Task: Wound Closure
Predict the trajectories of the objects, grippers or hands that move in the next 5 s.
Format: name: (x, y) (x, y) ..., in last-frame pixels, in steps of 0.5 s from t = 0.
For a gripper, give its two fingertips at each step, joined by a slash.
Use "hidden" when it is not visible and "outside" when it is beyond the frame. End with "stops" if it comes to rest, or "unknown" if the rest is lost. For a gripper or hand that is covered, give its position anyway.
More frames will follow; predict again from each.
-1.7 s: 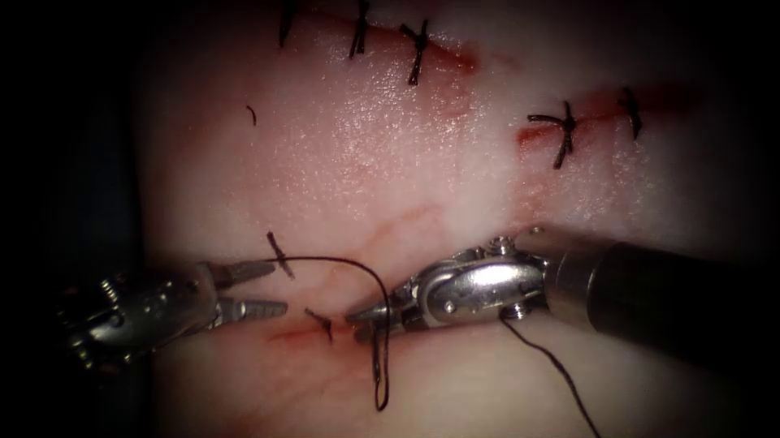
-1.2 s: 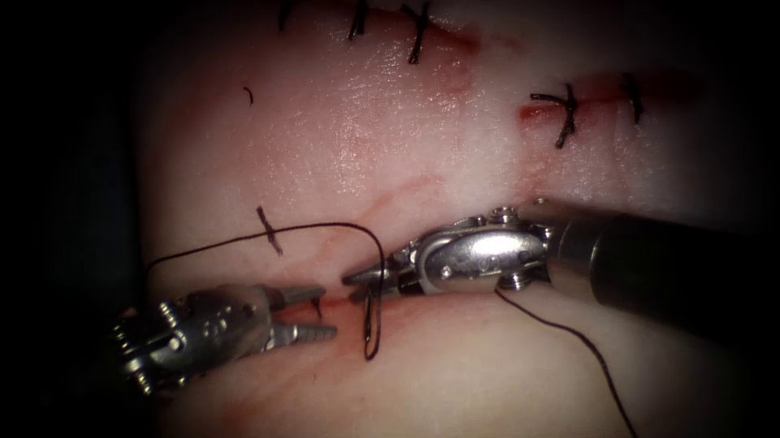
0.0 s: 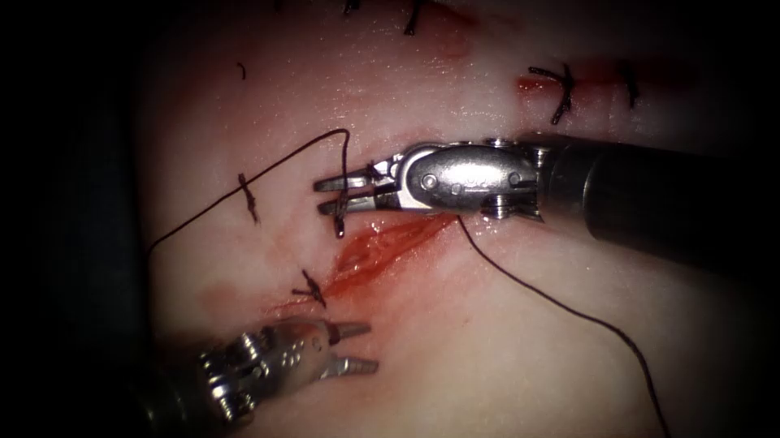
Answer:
curved suture needle: (341, 212) (325, 171) (313, 140) (316, 151) (320, 194) (333, 240) (340, 228) (335, 233) (333, 225) (339, 250) (349, 281)
black suture thread: (275, 170) (259, 141) (246, 113) (252, 99) (259, 105) (259, 130) (249, 140) (246, 146) (248, 135) (255, 138) (263, 148)
left gripper: (369, 327)/(377, 366) (369, 328)/(377, 368) (369, 329)/(377, 369) (368, 330)/(376, 369) (359, 329)/(367, 369) (341, 322)/(349, 362) stops
right gripper: (314, 186)/(318, 208) (300, 146)/(300, 168) (287, 113)/(286, 134) (285, 113)/(285, 132) (285, 155)/(284, 171) (294, 201)/(295, 226) (308, 170)/(308, 225) (293, 148)/(298, 211) (284, 155)/(288, 197) (288, 185)/(290, 209) (303, 217)/(305, 249)

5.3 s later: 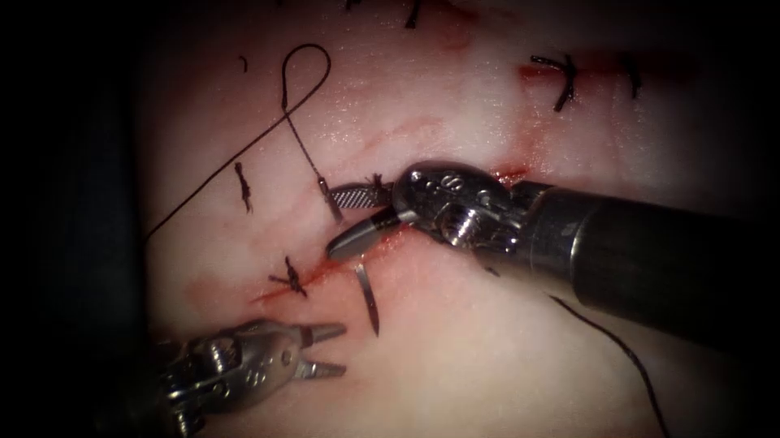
curved suture needle: (355, 253) (353, 247) (344, 235) (333, 239) (349, 286) (360, 253) (350, 214) (336, 199) (338, 197) (346, 200) (359, 207)
black suture thread: (264, 127) (262, 124) (261, 121) (260, 125) (269, 145) (278, 174) (293, 181) (294, 179) stops
left gripper: (345, 328)/(345, 371) (361, 269)/(357, 324) (375, 267)/(377, 299) (380, 270)/(384, 288) (389, 309)/(394, 330) (392, 299)/(396, 329) (384, 277)/(383, 306) (376, 262)/(374, 287) (379, 259)/(377, 282) (387, 262)/(385, 285) (393, 267)/(391, 288)
right gripper: (328, 195)/(327, 254) (411, 116)/(409, 165) (407, 117)/(406, 167) (405, 116)/(403, 166) (399, 128)/(398, 175) (397, 143)/(397, 183) (398, 145)/(399, 174) (363, 171)/(364, 196) (339, 169)/(338, 191) (324, 166)/(322, 184) (324, 172)/(323, 187)

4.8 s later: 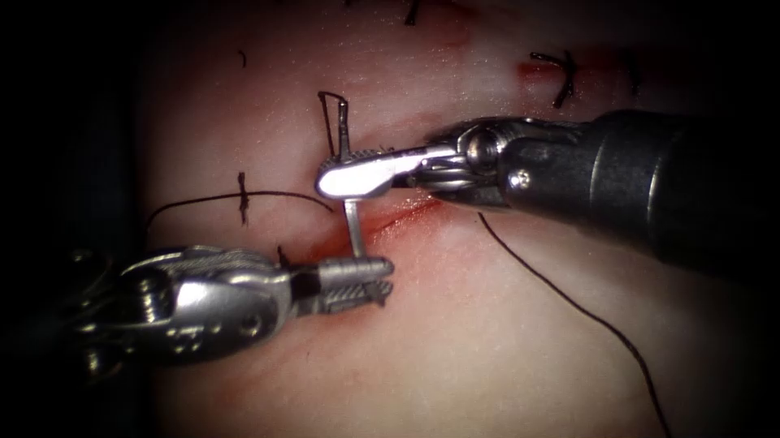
curved suture needle: (352, 202) (368, 214) (385, 225) (401, 237) (400, 240) (387, 235) (368, 229) (359, 229) (349, 229) stops
black suture thread: (297, 180) (303, 180) (309, 179) (314, 179) (312, 182) (305, 184) (295, 187) (291, 191) (286, 195) (288, 197) (294, 196)
left gripper: (394, 265)/(391, 288) (391, 269)/(390, 288) (389, 273)/(388, 288) (386, 277)/(386, 287) (361, 244)/(362, 254) (352, 247)/(353, 256) (348, 244)/(348, 258) (344, 243)/(345, 267) (339, 242)/(341, 276) (326, 233)/(334, 280) (333, 253)/(349, 306)
right gripper: (319, 172)/(318, 186) (331, 173)/(331, 189) (343, 175)/(345, 193) (355, 176)/(358, 196) (353, 178)/(357, 198) (343, 169)/(347, 190) (327, 161)/(329, 183) (317, 167)/(319, 190) (308, 174)/(309, 197) (306, 176)/(306, 200) (313, 173)/(312, 199)

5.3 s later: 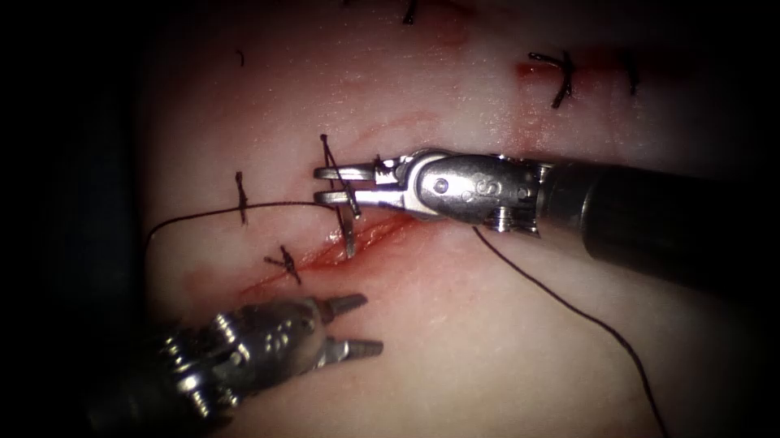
black suture thread: (292, 197) (288, 193) (287, 190) (284, 190) (284, 192) (288, 194) (287, 195) (283, 197) (279, 200) stops
left gripper: (366, 299)/(383, 348) (376, 328)/(389, 372) (367, 334)/(378, 374) (356, 324)/(367, 363) (346, 317)/(357, 357) (350, 319)/(360, 360) (355, 323)/(366, 363) (359, 325)/(369, 365) (362, 327)/(372, 367) stops
right gripper: (314, 173)/(314, 198) (312, 165)/(313, 189) (310, 156)/(311, 178) (308, 163)/(308, 184) (307, 173)/(307, 193) (311, 175)/(315, 195) (311, 173)/(315, 194) (305, 175)/(309, 197) (299, 177)/(302, 200) (300, 183)/(304, 207) (300, 191)/(305, 212)

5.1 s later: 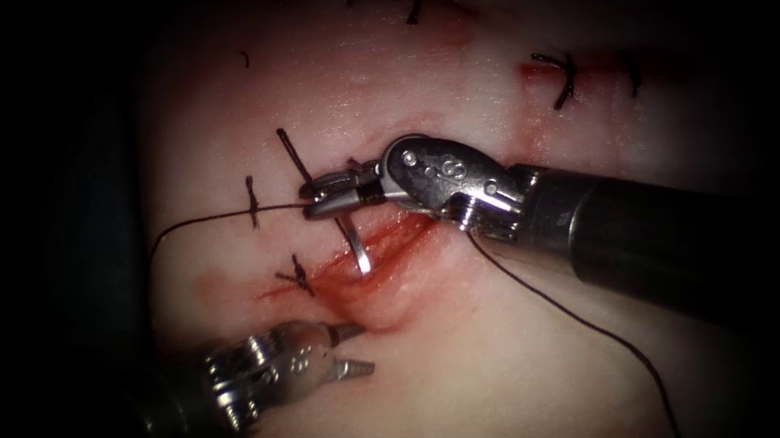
curved suture needle: (349, 234) (352, 229) (350, 234) (360, 256) (368, 275) (373, 284) (376, 286) (376, 290) (370, 292) (370, 327) (382, 329)
black suture thread: (275, 197) (280, 192) (278, 195) (284, 201) (286, 207) (286, 210) (291, 209) (292, 211) (288, 213) (295, 236) (302, 237)
left gripper: (364, 328)/(374, 367) (365, 328)/(376, 367) (367, 332)/(379, 372) (365, 338)/(378, 377) (362, 342)/(375, 381) (360, 345)/(372, 383) (359, 346)/(371, 384) stops
right gripper: (300, 192)/(305, 213) (306, 181)/(309, 201) (304, 195)/(306, 214) (312, 217)/(314, 238) (317, 238)/(319, 260) (322, 250)/(324, 272) (330, 255)/(333, 277) (331, 259)/(333, 281) (323, 260)/(323, 284) (313, 296)/(313, 324) (330, 292)/(330, 320)

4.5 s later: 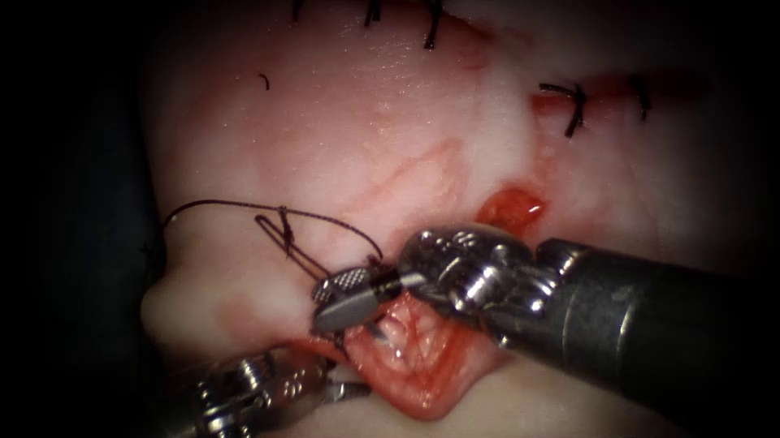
curved suture needle: (370, 327) (382, 329) (394, 330) (400, 346) (397, 383) (390, 375) (385, 332) (368, 236) (363, 240) (362, 236) (362, 255)
black suture thread: (295, 236) (302, 237) (310, 238) (320, 240) (335, 245) (319, 242) (307, 219) (297, 183) (292, 184) (295, 181) (306, 195)
left gripper: (356, 352)/(369, 389) (354, 351)/(368, 388) (353, 350)/(366, 387) (350, 347)/(364, 385) (345, 342)/(358, 380) (341, 339)/(355, 377) (353, 314)/(364, 358) (386, 288)/(389, 346) (394, 259)/(401, 325) (403, 277)/(406, 301) (405, 264)/(414, 287)
right gripper: (313, 296)/(313, 324) (330, 292)/(330, 320) (347, 289)/(346, 316) (359, 306)/(359, 331) (364, 352)/(367, 374) (344, 347)/(342, 365) (379, 267)/(371, 303) (464, 152)/(458, 200) (469, 151)/(463, 201) (464, 158)/(458, 212) (412, 266)/(425, 325)

